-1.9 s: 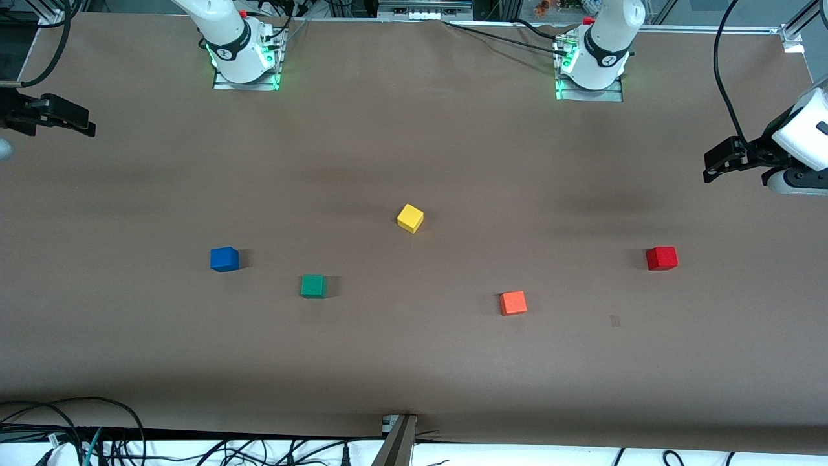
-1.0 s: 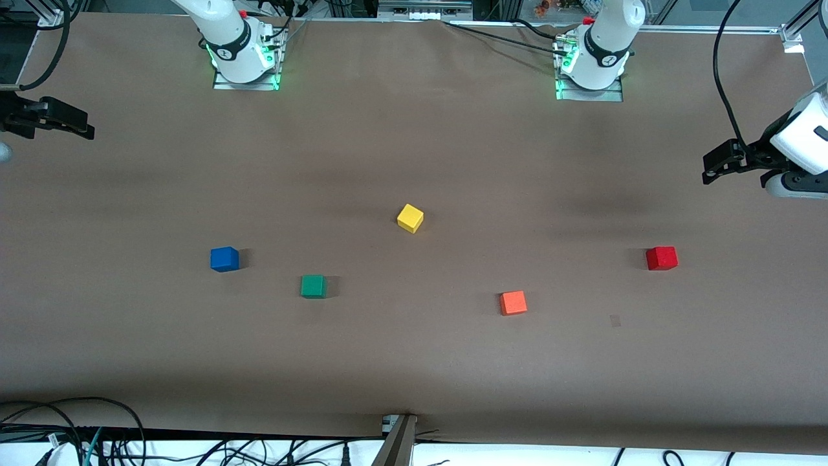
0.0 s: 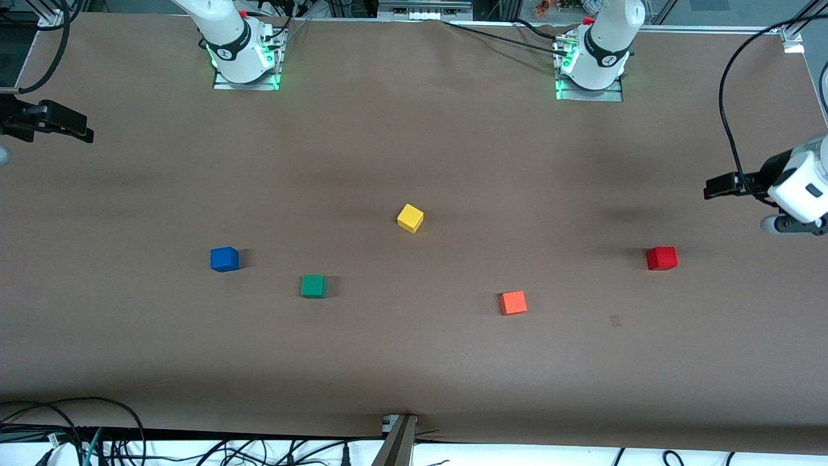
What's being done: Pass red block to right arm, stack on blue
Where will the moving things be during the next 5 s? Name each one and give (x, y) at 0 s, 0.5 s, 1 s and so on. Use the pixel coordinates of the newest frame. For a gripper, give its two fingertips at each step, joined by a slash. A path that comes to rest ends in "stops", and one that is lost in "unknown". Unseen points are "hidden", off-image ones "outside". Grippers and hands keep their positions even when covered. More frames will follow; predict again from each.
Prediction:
red block: (661, 259) (661, 259) (661, 259) (661, 259) (661, 259) (652, 264) (640, 270) (625, 274) (590, 273) (547, 266) (497, 257)
robot's left gripper: (706, 193)/(753, 193) (696, 245)/(741, 245) (666, 266)/(705, 267) (654, 263)/(689, 264) (647, 262)/(674, 263) (651, 266)/(672, 268) (631, 273)/(652, 279) (614, 270)/(634, 280) (581, 269)/(595, 286) (514, 243)/(521, 265) (460, 233)/(462, 259)
robot's right gripper: (35, 137)/(90, 137) (36, 138)/(90, 139) (35, 138)/(89, 139) (36, 138)/(90, 139) (36, 138)/(90, 139) (36, 138)/(90, 139) (64, 152)/(114, 151) (113, 172)/(156, 167) (193, 199)/(223, 193) (260, 219)/(271, 219) (316, 235)/(317, 243)

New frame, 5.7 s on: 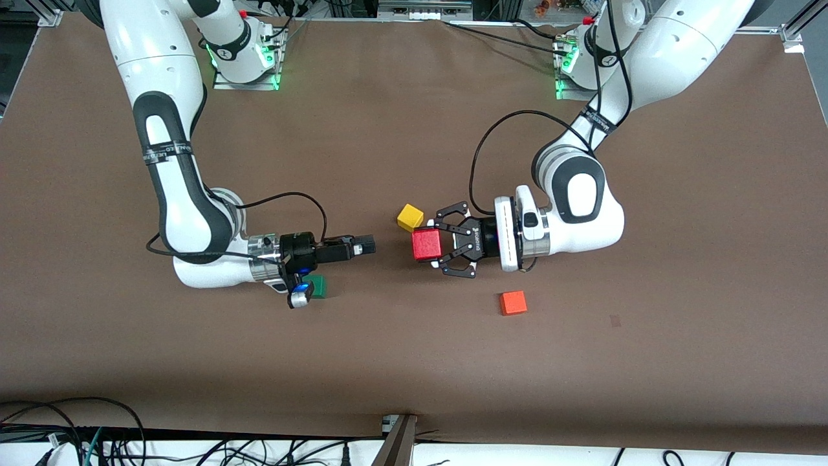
red block: (427, 243) (418, 248) (409, 252) (396, 253) (393, 255) (381, 260) (361, 264) (299, 261) (240, 253) (210, 246) (210, 247)
robot's left gripper: (415, 232)/(418, 260) (405, 239)/(408, 266) (397, 242)/(401, 270) (383, 242)/(388, 269) (382, 245)/(387, 271) (394, 243)/(404, 288) (441, 258)/(456, 303) (492, 236)/(500, 280) (572, 192)/(582, 233) (630, 180)/(660, 210) (665, 184)/(714, 199)
robot's right gripper: (374, 239)/(376, 245) (374, 245)/(373, 244) (384, 247)/(382, 245) (397, 250)/(397, 249) (401, 251)/(402, 250) (397, 254)/(398, 253) (363, 264)/(369, 261) (296, 264)/(312, 256) (227, 253)/(247, 246) (196, 247)/(218, 242) (200, 249)/(221, 244)

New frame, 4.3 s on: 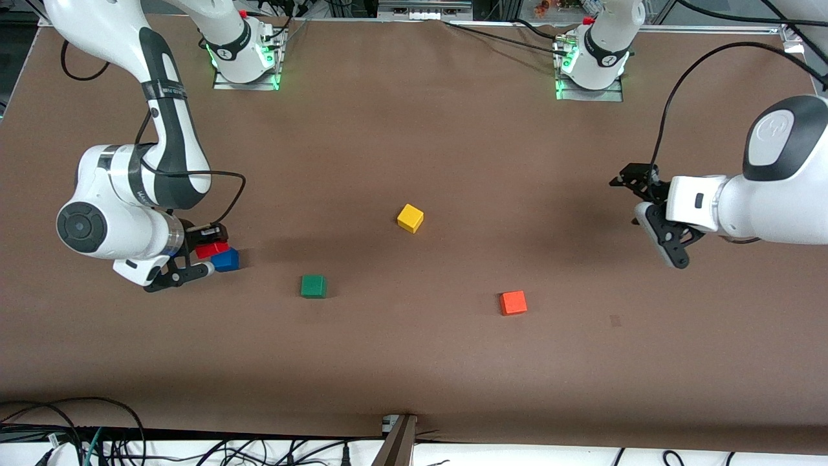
robot's left gripper: (613, 182)/(633, 217) (652, 182)/(696, 201) (686, 186)/(739, 201) (711, 187)/(765, 191) (703, 163)/(755, 166) (704, 164)/(756, 167) (702, 164)/(754, 168) (695, 164)/(747, 169) stops
robot's right gripper: (201, 245)/(223, 239) (198, 249)/(220, 244) (199, 253)/(221, 248) (202, 256)/(223, 251) (203, 256)/(225, 251) (194, 256)/(231, 247) (151, 244)/(192, 235) (101, 212)/(148, 204) (69, 187)/(120, 184) (58, 151)/(108, 152) (48, 127)/(100, 127)

